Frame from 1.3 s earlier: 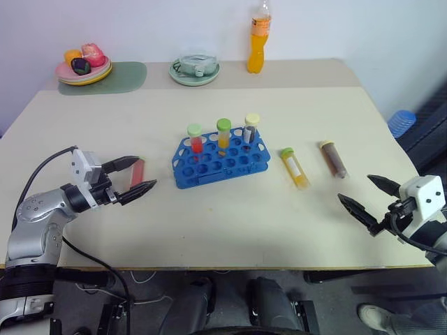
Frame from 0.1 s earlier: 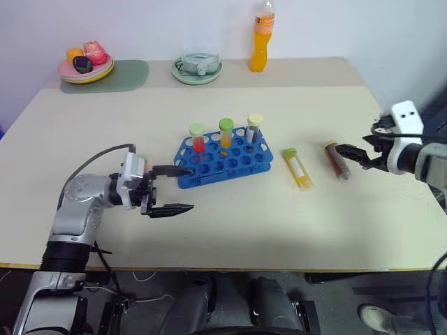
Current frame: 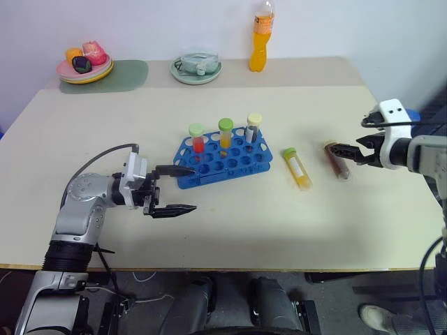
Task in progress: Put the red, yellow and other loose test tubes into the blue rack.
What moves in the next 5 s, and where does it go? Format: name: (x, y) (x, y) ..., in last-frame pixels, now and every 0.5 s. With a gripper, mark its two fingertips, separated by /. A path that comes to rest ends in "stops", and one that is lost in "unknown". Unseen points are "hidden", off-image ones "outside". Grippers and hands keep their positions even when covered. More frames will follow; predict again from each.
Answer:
brown test tube with cream cap: (337, 161) (335, 161) (333, 161) (328, 158) (256, 121) (247, 138) (249, 135) (250, 138) (250, 144) (250, 150) (252, 149)
yellow test tube with green cap: (298, 169) (296, 168) (294, 167) (292, 167) (292, 167) (288, 166) stops
red test tube with pale green cap: (140, 176) (138, 176) (136, 177) (134, 177) (134, 177) (130, 179) (130, 179) hidden hidden (129, 180) (130, 179)
left gripper: (196, 171)/(197, 207) (195, 176)/(197, 212) (194, 181)/(198, 217) (194, 184)/(198, 220) (194, 178)/(200, 212) (190, 177)/(198, 209) (191, 175)/(198, 208) (192, 174)/(199, 207) (191, 174)/(199, 207) (191, 173)/(200, 205) (196, 168)/(204, 200)
right gripper: (330, 149)/(355, 140) (326, 154)/(346, 145) (323, 159)/(337, 149) (316, 161)/(326, 150) (245, 115)/(263, 110) (236, 133)/(254, 129) (240, 129)/(257, 126) (241, 132)/(257, 129) (240, 137)/(261, 132) (259, 142)/(286, 128) (284, 149)/(308, 139)

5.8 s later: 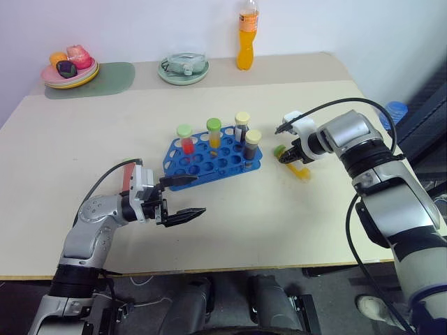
yellow test tube with green cap: (292, 163) (302, 193) (217, 122) (213, 135) (212, 146) (216, 146) (220, 147) (220, 150) (221, 154) stops
left gripper: (198, 178)/(206, 209) (196, 177)/(205, 209) (172, 170)/(186, 195) (160, 170)/(175, 193) (155, 170)/(171, 193) (155, 169)/(171, 192) (156, 167)/(172, 191) (153, 167)/(171, 189) (151, 166)/(169, 187) (129, 154)/(152, 162) (107, 151)/(132, 145)
right gripper: (279, 161)/(291, 149) (286, 194)/(294, 181) (203, 113)/(223, 104) (201, 127)/(218, 120) (200, 138)/(216, 132) (204, 138)/(220, 133) (209, 139)/(225, 133) (206, 142)/(225, 131) (206, 147)/(229, 129) (227, 163)/(249, 139) (256, 174)/(273, 143)

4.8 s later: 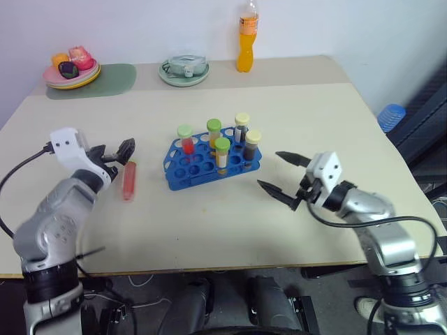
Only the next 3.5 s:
brown test tube with cream cap: (251, 149) (254, 149) (257, 149) (259, 149) (261, 150) stops
yellow test tube with green cap: (222, 156) (224, 156) (227, 155) (229, 155) (232, 155) stops
red test tube with pale green cap: (129, 179) (129, 178) (124, 178) (132, 170) (157, 151) (188, 139) (204, 153) (208, 159)
left gripper: (105, 145)/(133, 139) (110, 161)/(130, 155) (111, 170)/(131, 163) (123, 166)/(142, 161) (150, 146)/(168, 147) (182, 133)/(198, 139) (198, 147)/(214, 153) (204, 153)/(222, 164)
right gripper: (257, 180)/(275, 153) (256, 164)/(270, 128) (255, 162)/(272, 127) (257, 166)/(275, 133) (264, 176)/(281, 146) (273, 185)/(291, 158) (291, 195)/(313, 172) (296, 198)/(319, 174)

